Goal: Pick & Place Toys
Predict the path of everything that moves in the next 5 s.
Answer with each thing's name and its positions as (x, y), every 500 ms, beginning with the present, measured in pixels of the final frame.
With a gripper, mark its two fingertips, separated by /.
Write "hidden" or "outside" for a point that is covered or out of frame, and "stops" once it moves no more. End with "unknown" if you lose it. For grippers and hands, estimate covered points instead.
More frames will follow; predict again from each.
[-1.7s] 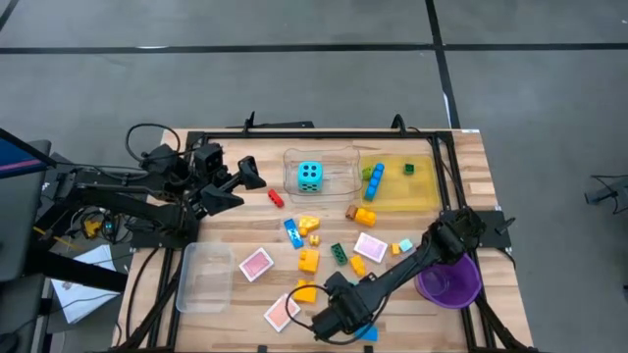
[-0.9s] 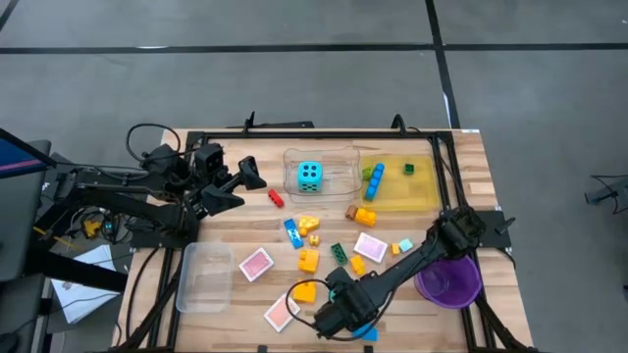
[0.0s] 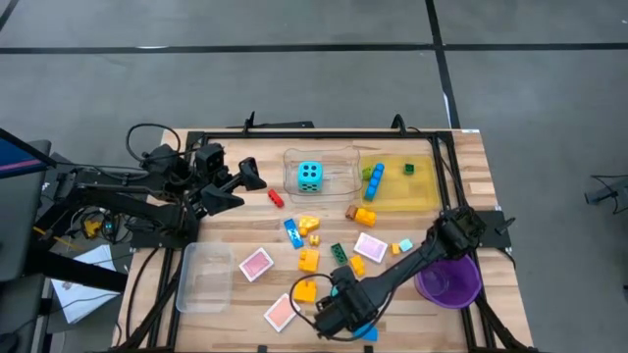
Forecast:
turquoise die: (341, 298) (341, 298) (341, 298) (342, 298) (343, 297) (343, 296) (343, 295) (342, 296) (338, 295) (327, 296) (324, 296)
robot's right gripper: (334, 303)/(361, 293) (333, 300)/(360, 290) (335, 303)/(361, 293) (336, 303)/(363, 295) (336, 302)/(364, 296) (335, 299)/(363, 295) (333, 297)/(360, 295) (333, 298)/(360, 296) (330, 296)/(358, 294) (318, 300)/(345, 296) (312, 302)/(338, 298)

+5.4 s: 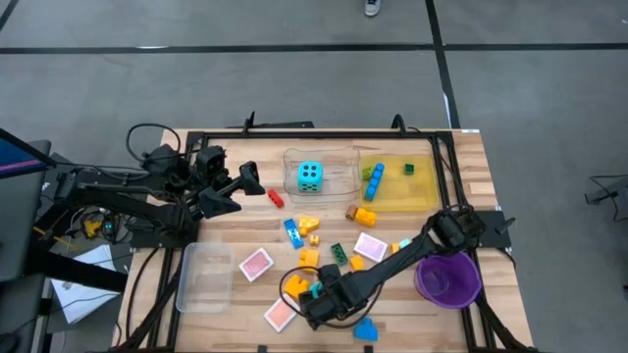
turquoise die: (322, 295) (330, 263) (338, 217) (344, 152) (342, 166) (339, 175) (336, 176) (334, 173) (334, 170) stops
robot's left gripper: (264, 192)/(241, 207) (265, 192)/(242, 207) (264, 190)/(241, 207) (264, 187)/(241, 204) (266, 179)/(245, 196) (269, 178)/(250, 195) (269, 176)/(251, 193) (294, 189)/(294, 203) (304, 189)/(308, 199) (322, 172)/(322, 172) (336, 164)/(336, 164)
robot's right gripper: (312, 302)/(338, 297) (324, 284)/(348, 277) (330, 217)/(353, 204) (338, 160)/(359, 147) (333, 179)/(349, 163) (337, 186)/(352, 167) (332, 189)/(338, 166) (333, 188)/(337, 165) (335, 179)/(339, 159) stops

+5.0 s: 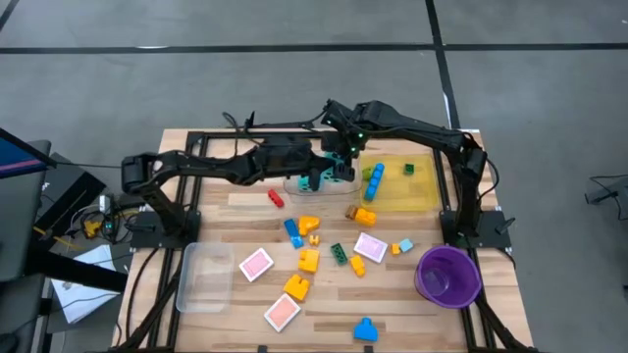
robot's left gripper: (336, 164)/(336, 164) (334, 170)/(334, 170) (334, 165)/(334, 165) (327, 169)/(327, 169) (331, 163)/(331, 163) (327, 166)/(327, 167) (299, 160)/(299, 160) (272, 158)/(272, 158) (267, 160)/(267, 160) (267, 148)/(267, 149) (264, 139)/(265, 145)
robot's right gripper: (333, 179)/(335, 157) (331, 179)/(333, 158) (328, 180)/(330, 158) (328, 182)/(330, 160) (326, 181)/(328, 159) (331, 181)/(333, 159) (333, 166)/(339, 143) (350, 187)/(358, 162) (352, 242)/(359, 214) (378, 240)/(384, 212) (389, 223)/(404, 197)

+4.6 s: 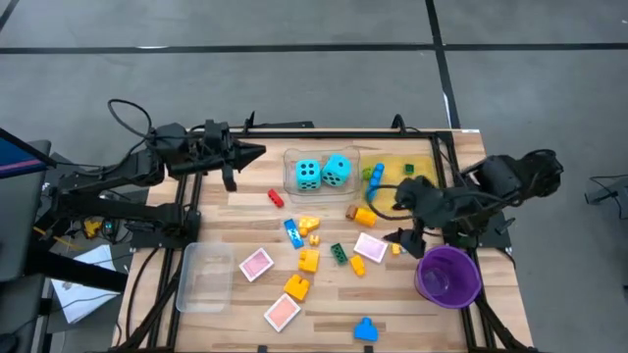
robot's left gripper: (267, 148)/(267, 149) (263, 135)/(264, 142) (256, 129)/(257, 143) (242, 125)/(241, 140) (237, 127)/(237, 142) (238, 129)/(238, 144) stops
robot's right gripper: (383, 235)/(392, 208) (389, 221)/(405, 197) (389, 225)/(408, 204) (375, 238)/(397, 222) (347, 261)/(368, 250) (347, 276)/(367, 268) (345, 265)/(365, 256) (345, 266)/(364, 257) (346, 270)/(364, 260) (350, 268)/(363, 261) (352, 267)/(361, 263)

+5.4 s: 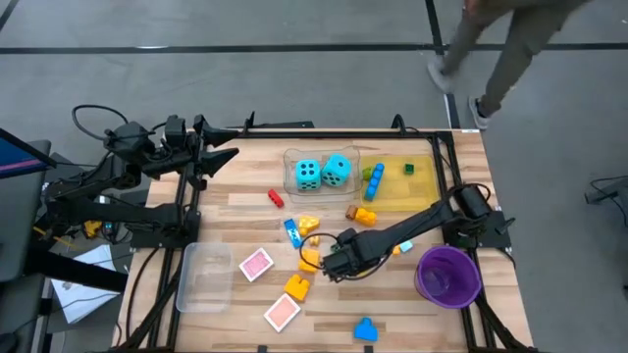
narrow yellow block: hidden hidden hidden (419, 147) (423, 163) (422, 178) (421, 173) (421, 173) (420, 173) (420, 173) hidden
robot's left gripper: (240, 133)/(240, 148) (241, 132)/(241, 148) (242, 133)/(241, 148) (247, 128)/(248, 143) (261, 129)/(263, 142) (264, 128)/(266, 142) (264, 129)/(266, 141) (264, 128)/(265, 141) (264, 129)/(266, 142) (262, 127)/(262, 141) (262, 143)/(257, 158)
robot's right gripper: (353, 265)/(360, 261) (372, 222)/(380, 219) (399, 161)/(407, 159) (420, 128)/(429, 126) (416, 168)/(424, 166) (417, 174)/(425, 173) (416, 170)/(424, 169) (417, 168)/(428, 167) (413, 164)/(426, 163) (391, 160)/(399, 159) (381, 180)/(387, 178)

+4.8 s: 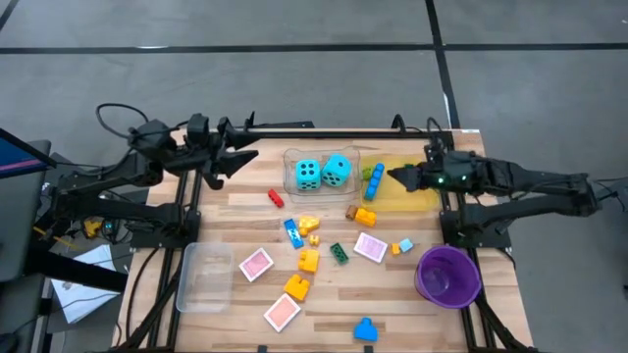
robot's left gripper: (262, 137)/(259, 151) (262, 140)/(260, 155) (263, 137)/(266, 154) (289, 184)/(291, 201) (303, 221)/(304, 246) (314, 229)/(315, 247) (316, 236)/(317, 252) (316, 230)/(318, 245) (318, 242)/(319, 255) (319, 236)/(322, 249) (311, 238)/(317, 250)
robot's right gripper: (387, 172)/(393, 171) (379, 187)/(383, 184) (379, 190)/(383, 186) (379, 190)/(383, 186) (379, 194)/(382, 189) (380, 206)/(382, 198) (381, 211)/(382, 202) stops

